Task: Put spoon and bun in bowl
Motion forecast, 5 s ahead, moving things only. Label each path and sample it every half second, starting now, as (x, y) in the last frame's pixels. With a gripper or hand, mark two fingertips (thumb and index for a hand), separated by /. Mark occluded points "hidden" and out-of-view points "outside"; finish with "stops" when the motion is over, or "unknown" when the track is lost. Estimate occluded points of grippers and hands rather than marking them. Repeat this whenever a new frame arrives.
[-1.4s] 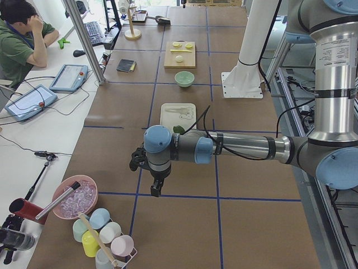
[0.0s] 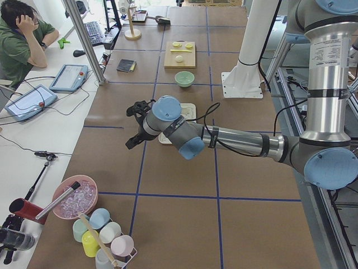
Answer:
white spoon: (178, 110) (178, 110) (178, 110) (178, 110) (178, 110) (178, 110) (178, 110) (178, 108) (179, 95) (179, 82) (180, 80)
robot's left gripper: (132, 147)/(148, 136) (139, 125)/(153, 115) (157, 120)/(166, 109) (169, 119)/(173, 108) (175, 112)/(177, 102) (175, 113)/(176, 105) (174, 114)/(176, 107) (175, 111)/(175, 110) (175, 104)/(175, 103) (178, 85)/(178, 84) (180, 77)/(180, 77)

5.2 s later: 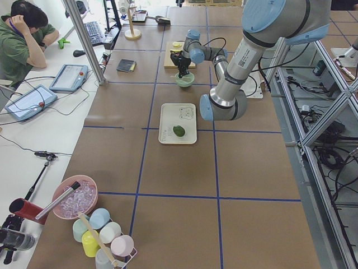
round white bun: hidden hidden hidden hidden hidden (179, 58) (179, 58) (179, 58) (179, 58) (180, 62) (182, 68)
human hand on the left: (12, 22)/(13, 16) (14, 22)/(15, 15) (15, 21)/(16, 14) (14, 21)/(15, 15) (13, 22)/(15, 15) (15, 23)/(17, 16) (45, 26)/(49, 25) (62, 36)/(67, 36) (65, 40)/(71, 41) (62, 41)/(67, 41) (55, 41)/(57, 40)
robot's left gripper: (181, 78)/(180, 77) (183, 82)/(181, 75) (167, 87)/(172, 78) (144, 106)/(155, 98) (138, 155)/(151, 142) (168, 191)/(175, 172) (176, 196)/(181, 175) stops
robot's right gripper: (182, 8)/(178, 4) (181, 8)/(178, 4) (179, 9)/(175, 5) (178, 12)/(174, 9) (173, 21)/(169, 18) (171, 28)/(168, 24) (177, 42)/(174, 37) (183, 57)/(180, 50) (184, 61)/(181, 55) (183, 60)/(182, 58) (181, 63)/(181, 62)

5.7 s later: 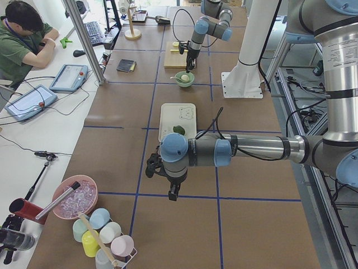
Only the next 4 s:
robot's right gripper: (188, 73)/(188, 72) (188, 73)/(186, 65) (175, 48)/(172, 41) (169, 16)/(164, 11) (174, 1)/outside (182, 2)/outside stops

